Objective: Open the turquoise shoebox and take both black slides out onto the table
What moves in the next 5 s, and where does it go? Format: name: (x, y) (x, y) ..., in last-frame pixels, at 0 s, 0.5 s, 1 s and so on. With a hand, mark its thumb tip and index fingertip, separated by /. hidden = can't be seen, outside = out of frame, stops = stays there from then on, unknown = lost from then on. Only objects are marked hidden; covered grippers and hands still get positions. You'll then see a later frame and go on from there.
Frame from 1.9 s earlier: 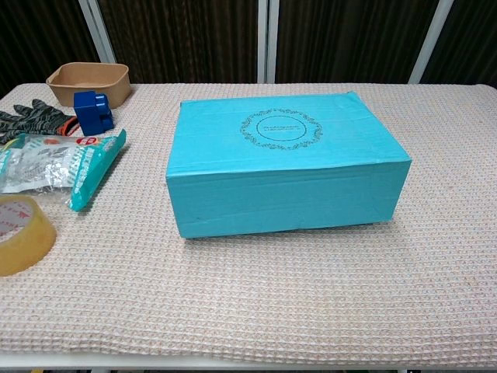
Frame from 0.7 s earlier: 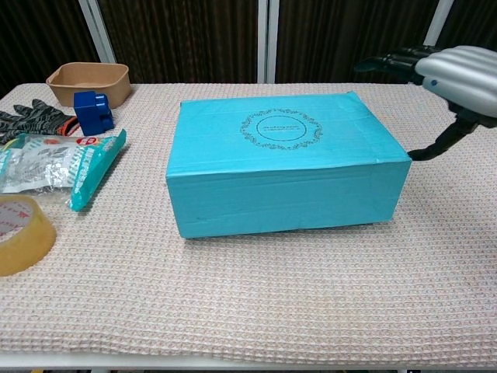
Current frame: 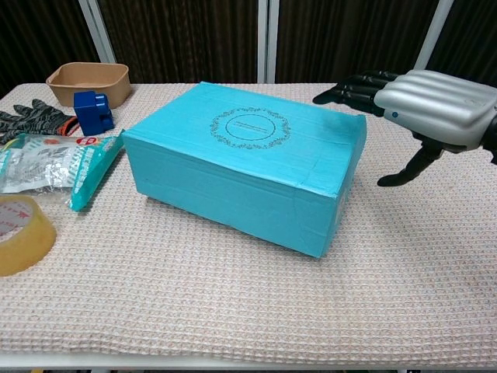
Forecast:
turquoise shoebox: (245, 163) (245, 163) (235, 160) (245, 141) (254, 129) (249, 146) (247, 151) (247, 151) (247, 151) (245, 152) (241, 155)
black slide sandal: hidden hidden hidden hidden (241, 164) (241, 164) (241, 164) (241, 164) (241, 164) (238, 169) (231, 116)
right robot hand: (378, 183)/(314, 101) (358, 179)/(301, 103) (342, 152)/(294, 114) (351, 94)/(342, 86) (365, 50)/(376, 60) (409, 25)/(427, 11) (345, 104)/(316, 56) (295, 150)/(260, 104) (270, 169)/(239, 131) (252, 182)/(219, 140) (255, 111)/(220, 79)

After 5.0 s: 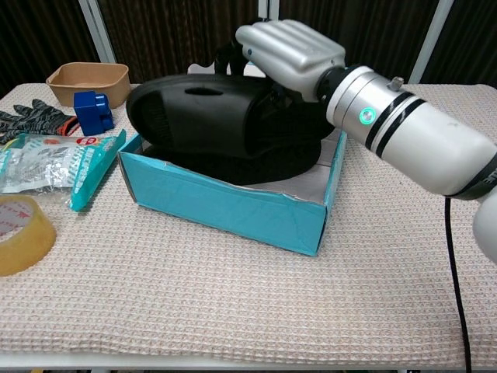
black slide sandal: (231, 116) (358, 60) (430, 132) (450, 164) (444, 166) stops
black slide sandal: (234, 152) (234, 152) (234, 152) (234, 152) (234, 152) (234, 152) (234, 152) (235, 142) (194, 79) (95, 68) (81, 107)
right robot hand: (255, 111)/(220, 79) (389, 53)/(360, 15) (461, 116)/(418, 73) outside outside outside outside outside outside outside outside
left robot hand: outside outside outside outside (195, 110)/(231, 58) (216, 135)/(244, 89) (211, 159)/(232, 117) (217, 154)/(233, 116) (180, 89)/(196, 44) (92, 73)/(105, 32) (76, 120)/(83, 74)

